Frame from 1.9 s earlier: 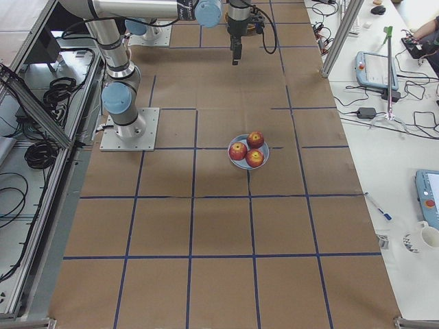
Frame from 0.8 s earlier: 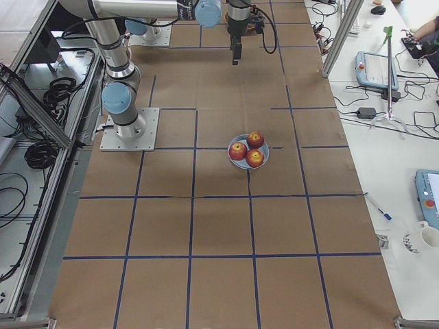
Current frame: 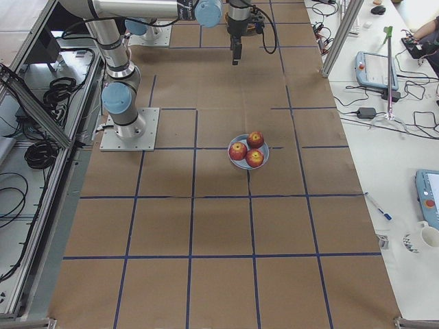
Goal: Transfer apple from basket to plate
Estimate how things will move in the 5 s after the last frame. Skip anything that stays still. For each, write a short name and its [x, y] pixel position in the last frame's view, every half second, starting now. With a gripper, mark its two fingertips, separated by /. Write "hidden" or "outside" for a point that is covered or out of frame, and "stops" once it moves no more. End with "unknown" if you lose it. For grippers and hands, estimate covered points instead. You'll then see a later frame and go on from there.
red-yellow apple: hidden hidden hidden hidden hidden hidden hidden hidden hidden [241, 51] [240, 60]
robot's left gripper: outside/[229, 2] outside/[229, 1] outside/[231, 7] [237, 6]/[234, 13] [245, 8]/[243, 16] [246, 14]/[243, 21] [245, 18]/[242, 24] [245, 20]/[244, 24] [250, 20]/[248, 24] [245, 39]/[244, 44] [240, 61]/[240, 67]

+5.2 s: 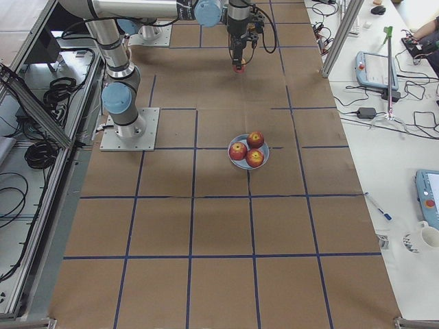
robot's left gripper: [240, 64]/[239, 70] [238, 69]/[238, 74] [238, 67]/[237, 75] [245, 55]/[244, 65] [246, 21]/[243, 30] outside outside stops
robot's right gripper: [233, 51]/[235, 64] [233, 51]/[235, 64] [233, 51]/[235, 64] [233, 51]/[235, 64] [235, 50]/[237, 64] [238, 45]/[240, 58] [245, 37]/[245, 49] [246, 44]/[246, 55] [243, 58]/[243, 69] [242, 65]/[241, 75] [241, 69]/[241, 76]

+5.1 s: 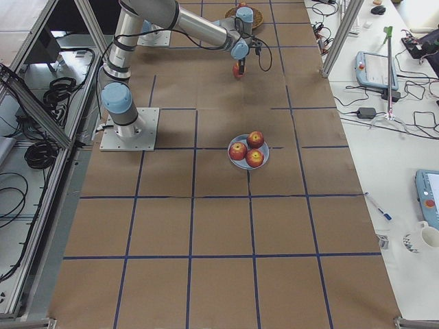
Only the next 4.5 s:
red-yellow apple: [239, 70] [245, 80] [251, 90] [258, 101] [255, 116] [252, 131] [251, 138] stops
robot's right gripper: [241, 69]/[241, 75] [246, 62]/[246, 68] [255, 68]/[255, 75] [260, 100]/[262, 108] [256, 129]/[258, 138] [252, 135]/[254, 144] [253, 136]/[255, 146] [255, 132]/[259, 148] [255, 106]/[259, 123] [240, 66]/[243, 80]

